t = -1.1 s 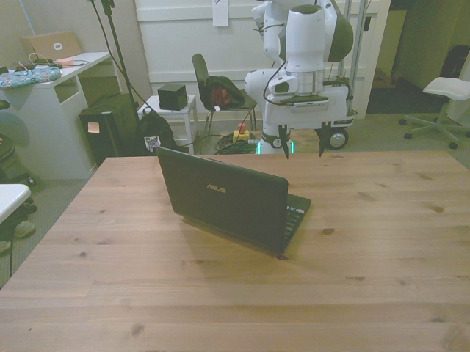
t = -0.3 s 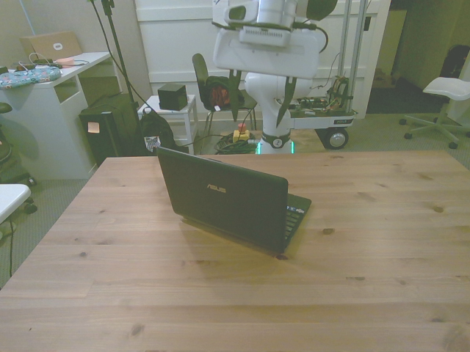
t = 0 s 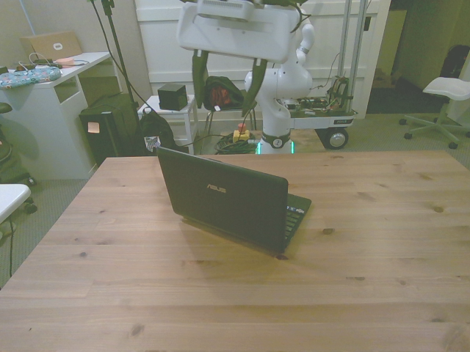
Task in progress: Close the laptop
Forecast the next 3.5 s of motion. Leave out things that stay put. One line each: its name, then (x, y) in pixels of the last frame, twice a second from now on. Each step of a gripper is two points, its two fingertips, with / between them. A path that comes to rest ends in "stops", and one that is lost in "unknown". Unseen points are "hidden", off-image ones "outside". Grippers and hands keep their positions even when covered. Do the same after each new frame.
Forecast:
black ASUS laptop: (232, 201) (232, 201) (232, 201) (232, 201) (232, 201) (233, 200) (238, 199) (245, 201)
gripper: (206, 105)/(247, 113) (151, 137)/(186, 146) (175, 185)/(210, 193) (185, 193)/(219, 200) (192, 195)/(211, 199) (212, 191)/(215, 191) (246, 181)/(246, 181) (291, 186)/(291, 186)

